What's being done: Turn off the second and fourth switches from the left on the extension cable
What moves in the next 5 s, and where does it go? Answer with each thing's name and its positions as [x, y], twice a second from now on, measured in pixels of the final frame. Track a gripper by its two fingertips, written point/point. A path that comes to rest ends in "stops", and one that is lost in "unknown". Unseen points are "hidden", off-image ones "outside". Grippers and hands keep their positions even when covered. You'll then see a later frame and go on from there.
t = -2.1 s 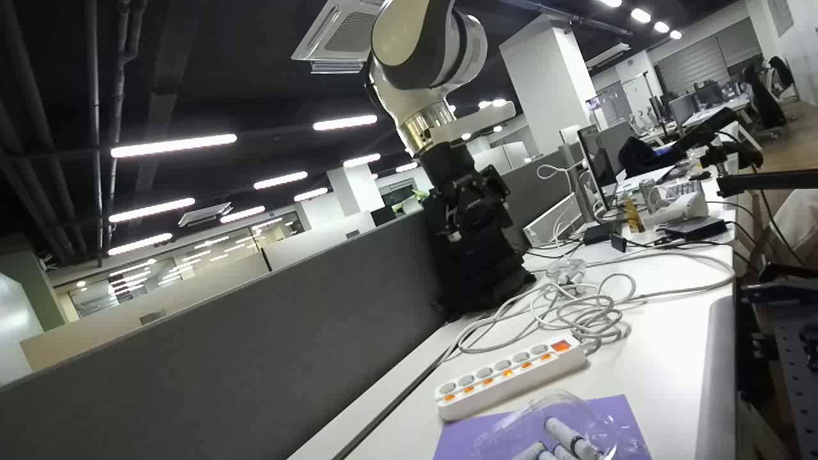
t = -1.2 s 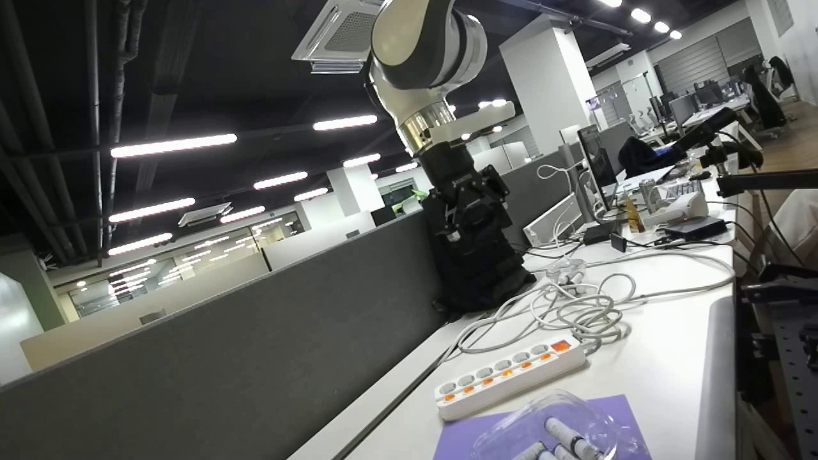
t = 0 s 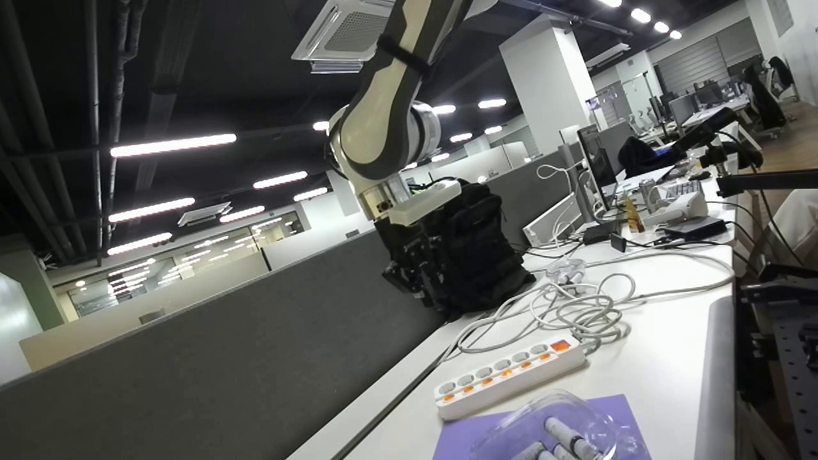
gripper: [442, 294]/[430, 305] [426, 338]/[425, 338] [428, 358]/[428, 358] [421, 351]/[421, 352] [428, 348]/[428, 348] [448, 351]/[448, 351] [450, 357]/[450, 358] [464, 375]/[464, 375] [466, 384]/[465, 385] [463, 384]/[463, 384] [454, 379]/[454, 380]

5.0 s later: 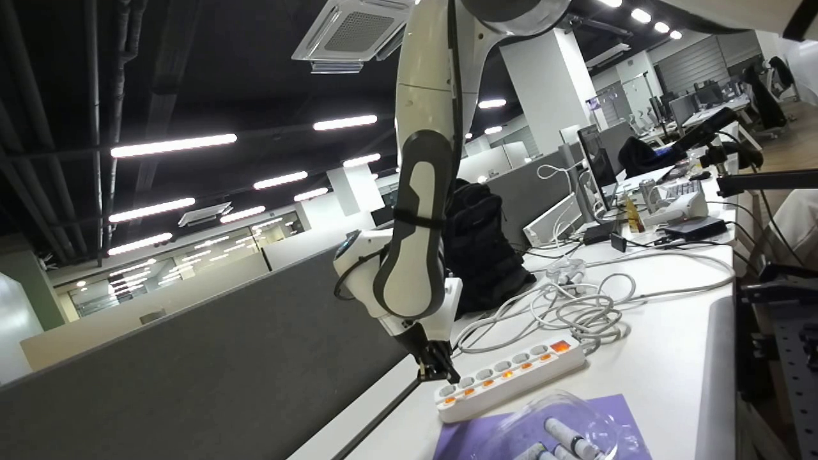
gripper: [454, 379]/[454, 380] [457, 375]/[457, 375] [466, 375]/[466, 375] [472, 379]/[472, 379] stops

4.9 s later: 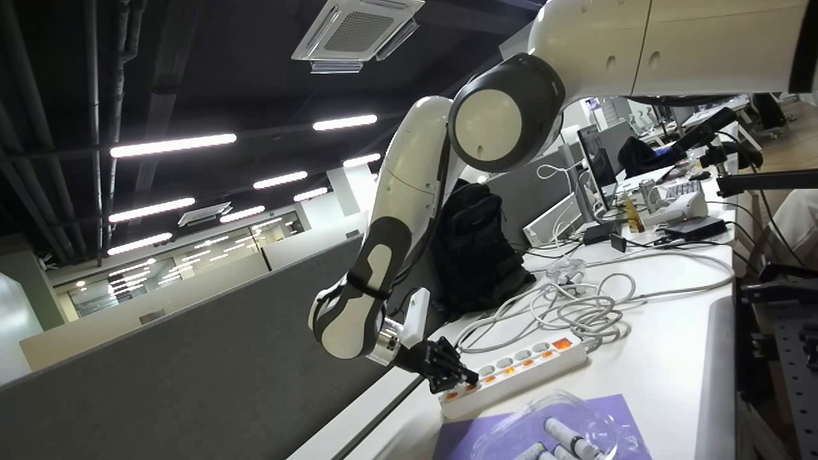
white power strip with orange switches: [514, 377] [485, 386] [473, 392] [473, 392] [473, 392] [473, 392] [473, 392] [473, 392] [473, 392] [473, 392] [477, 384]
gripper: [476, 379]/[476, 380] [444, 389]/[444, 390] [434, 396]/[434, 396] [440, 377]/[440, 377] [442, 369]/[442, 369] [439, 367]/[439, 367] [449, 374]/[449, 374] [460, 379]/[460, 379] [467, 380]/[467, 380] [468, 380]/[468, 381] [472, 374]/[471, 375]

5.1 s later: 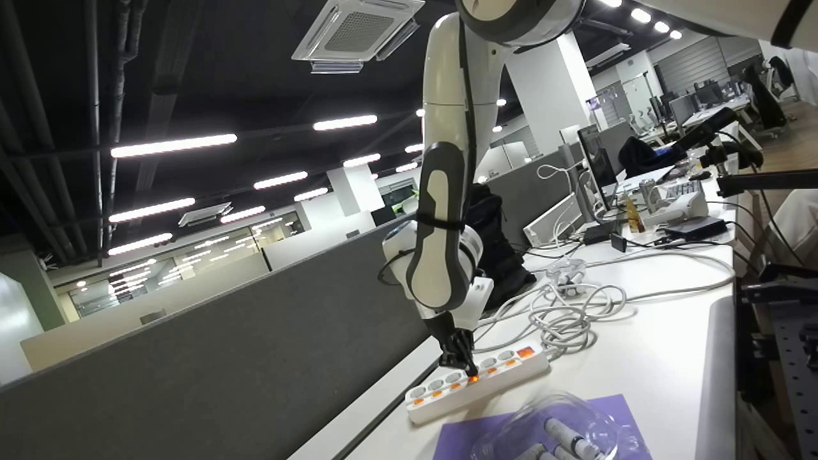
gripper: [472, 373]/[472, 373] [474, 371]/[474, 371] [485, 364]/[485, 364] [484, 363]/[484, 363] [478, 365]/[478, 365] [478, 365]/[478, 365] [480, 365]/[479, 365] [482, 368]/[482, 368] [487, 372]/[487, 372] [482, 374]/[482, 375] [477, 356]/[477, 357]

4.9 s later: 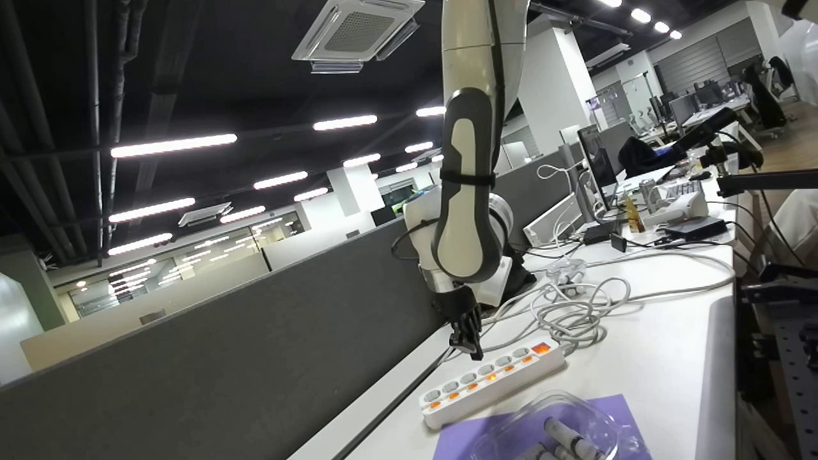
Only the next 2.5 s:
gripper: [476, 356]/[476, 357] [480, 361]/[480, 361] [486, 358]/[486, 358] [491, 366]/[491, 366] stops

